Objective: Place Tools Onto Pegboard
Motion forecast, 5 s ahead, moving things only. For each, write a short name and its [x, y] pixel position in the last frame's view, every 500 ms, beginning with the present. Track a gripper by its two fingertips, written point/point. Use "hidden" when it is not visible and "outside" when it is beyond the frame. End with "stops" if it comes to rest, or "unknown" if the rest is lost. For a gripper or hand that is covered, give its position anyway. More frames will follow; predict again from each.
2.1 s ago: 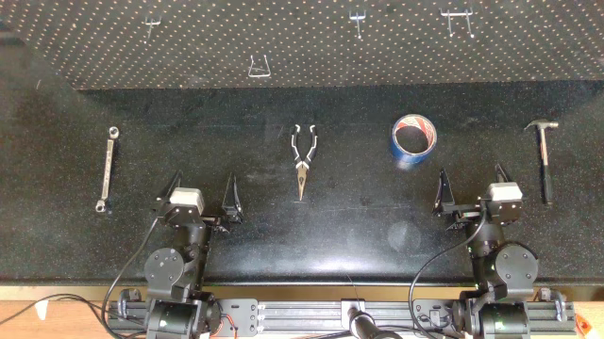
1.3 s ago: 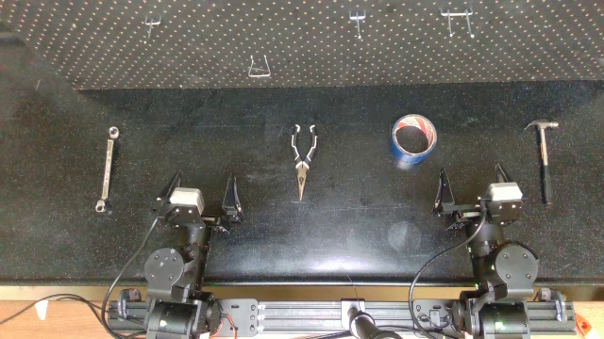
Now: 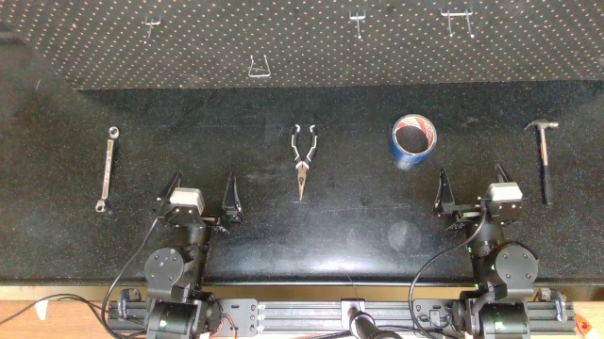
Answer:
robot's left gripper: [183, 171]/[232, 175] [184, 171]/[232, 175] [145, 169]/[195, 163] [68, 230]/[119, 212] [59, 215]/[109, 200] [79, 163]/[123, 159] [88, 160]/[129, 156] [90, 154]/[131, 151] [93, 160]/[133, 156] [104, 164]/[119, 163] [120, 160]/[121, 160]

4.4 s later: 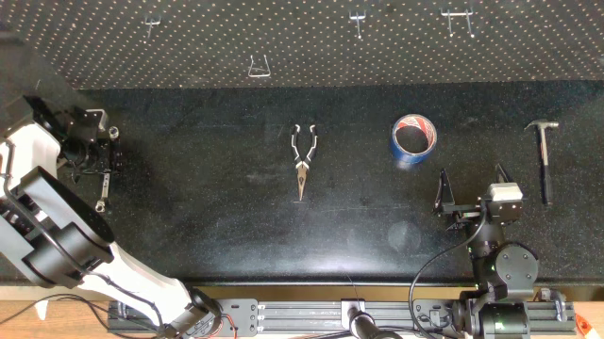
silver ring wrench: [108, 169] [109, 162] [109, 154] [128, 127] [163, 93] [159, 82] [161, 83] [160, 83] [161, 77] [164, 69] [166, 62]
robot's left gripper: [100, 164]/[125, 162] [111, 162]/[112, 162] [113, 146]/[114, 146] [126, 146]/[127, 146] [165, 83]/[166, 83] [148, 74]/[149, 74] [160, 77]/[161, 77] [156, 79]/[157, 79] [156, 75]/[157, 75] [162, 74]/[163, 74] [157, 69]/[169, 68]

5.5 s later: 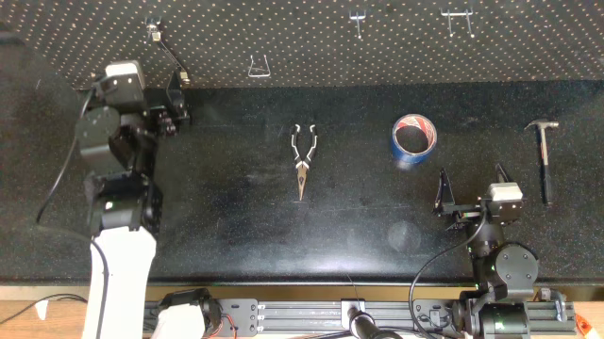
robot's left gripper: [122, 79]/[176, 72] [181, 151]/[226, 145] [268, 165]/[311, 163] [275, 151]/[320, 146] [279, 152]/[323, 152] [279, 148]/[322, 148] [280, 148]/[323, 145] [281, 149]/[323, 145] [286, 149]/[318, 145] stops

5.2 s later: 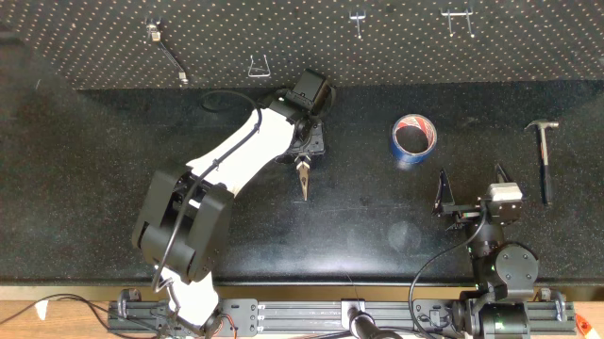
black and white pliers: [302, 159] [302, 159] [293, 159] [243, 161] [231, 93] [237, 74] [244, 71] [248, 66] [250, 59] [251, 53] [250, 48]
robot's left gripper: [291, 148]/[315, 146] [291, 148]/[314, 146] [291, 148]/[314, 146] [228, 161]/[255, 156] [221, 58]/[251, 59] [210, 49]/[240, 48] [229, 48]/[257, 49] [235, 47]/[264, 50] [241, 37]/[268, 40] [233, 32]/[261, 34] [238, 27]/[265, 30]

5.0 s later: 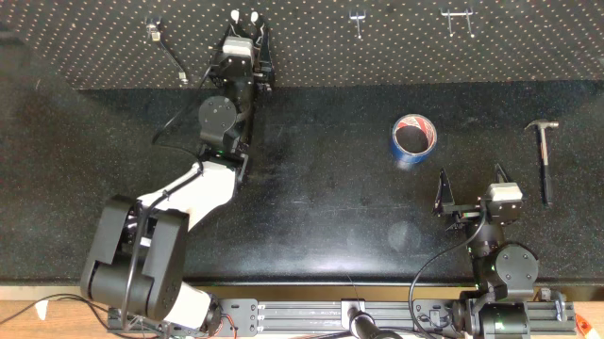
black and white pliers: [250, 48] [255, 54] [256, 62] stops
robot's left gripper: [238, 27]/[265, 30] [244, 37]/[270, 40] [236, 35]/[279, 40] [208, 70]/[257, 78] [177, 163]/[226, 166] [175, 172]/[225, 174] stops
robot's right gripper: [443, 166]/[493, 163] [443, 166]/[493, 163] [443, 166]/[493, 163] [443, 166]/[493, 163] [443, 166]/[493, 163] [443, 166]/[493, 163] [443, 166]/[493, 163] [414, 127]/[461, 119] [378, 129]/[422, 126] [374, 140]/[418, 137] [394, 137]/[395, 136]

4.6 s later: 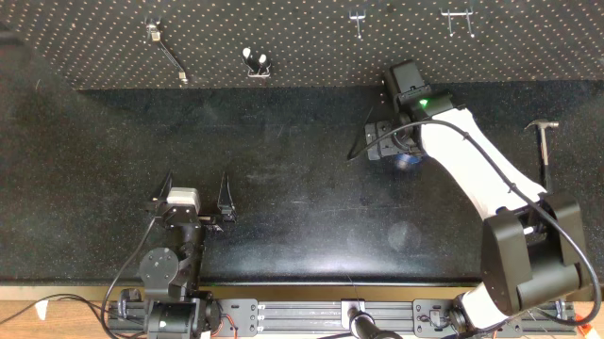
blue tape roll: [413, 138] hidden [358, 29] [360, 32] [364, 31] [364, 32] [359, 35] stops
robot's right gripper: [375, 142]/[417, 138] [390, 115]/[392, 115] [328, 35]/[330, 34] [333, 34]/[335, 34] [339, 34]/[340, 34] [338, 29]/[348, 29] [315, 30]/[365, 30] [345, 85]/[397, 75] [476, 142]/[530, 150] [517, 177]/[567, 181] [529, 180]/[575, 179]

